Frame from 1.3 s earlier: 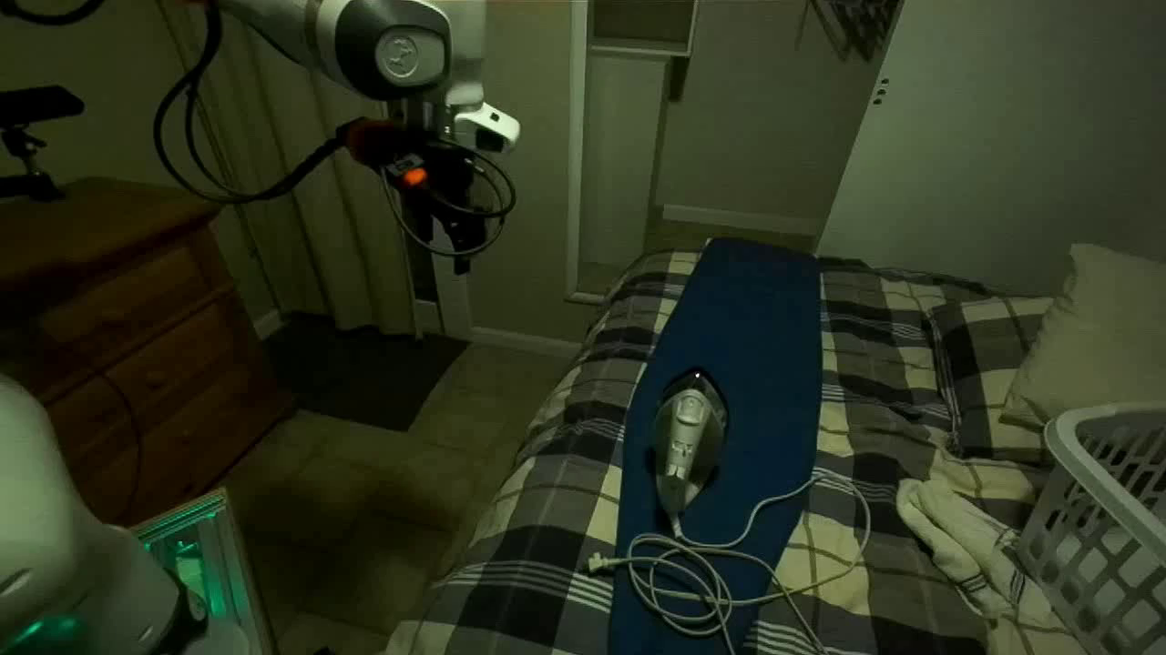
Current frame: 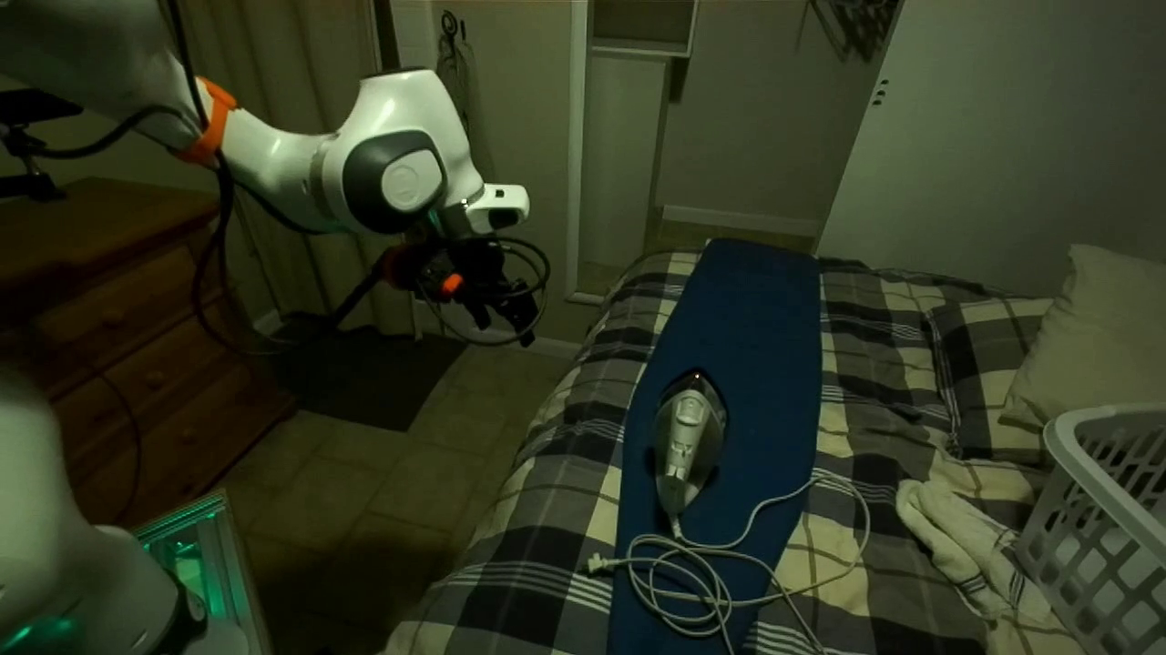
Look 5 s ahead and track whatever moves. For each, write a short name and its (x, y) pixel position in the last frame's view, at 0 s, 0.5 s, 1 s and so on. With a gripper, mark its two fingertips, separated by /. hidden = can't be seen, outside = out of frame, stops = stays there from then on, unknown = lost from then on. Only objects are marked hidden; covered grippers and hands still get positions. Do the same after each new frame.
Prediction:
gripper: (529, 341)/(489, 326) (569, 375)/(535, 347) (565, 370)/(531, 343) (600, 394)/(572, 362) (618, 405)/(595, 367) (625, 442)/(608, 402) (648, 468)/(636, 429) (654, 499)/(643, 460) (657, 504)/(646, 465) (669, 499)/(663, 459) (673, 503)/(671, 460)

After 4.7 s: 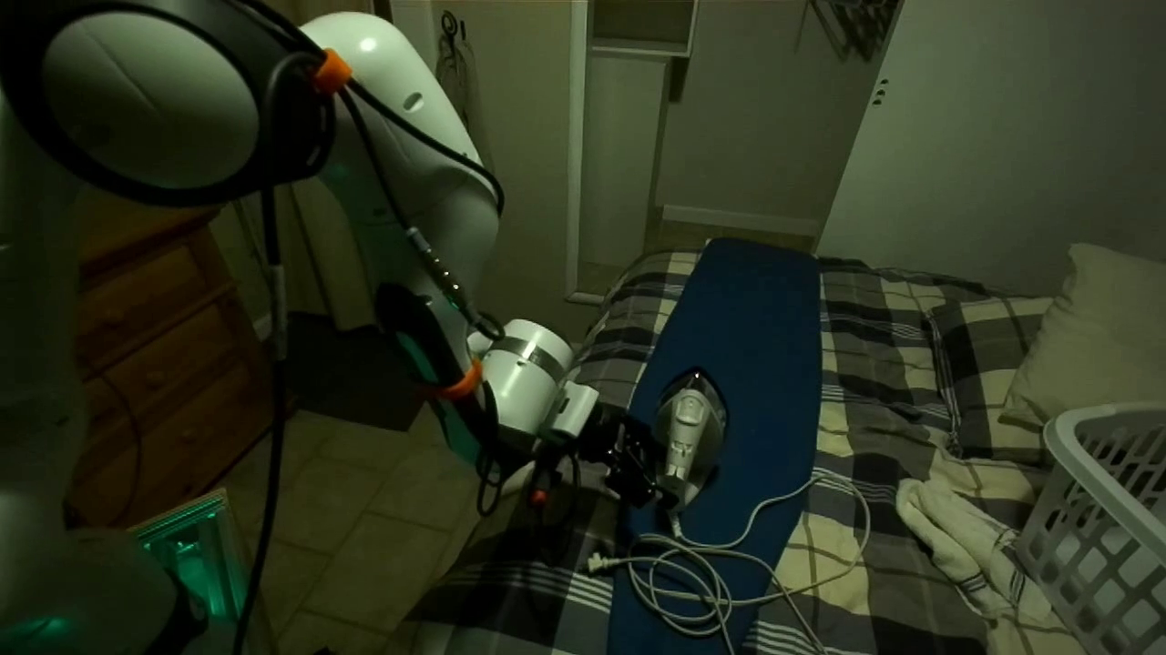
gripper: (673, 498)/(669, 457) (672, 500)/(671, 458) (670, 485)/(672, 448) (674, 481)/(677, 455) (673, 478)/(674, 462) (672, 478)/(674, 461) (663, 485)/(669, 448) (640, 468)/(649, 431) (616, 423)/(626, 392) (604, 383)/(616, 351) (586, 370)/(597, 334)

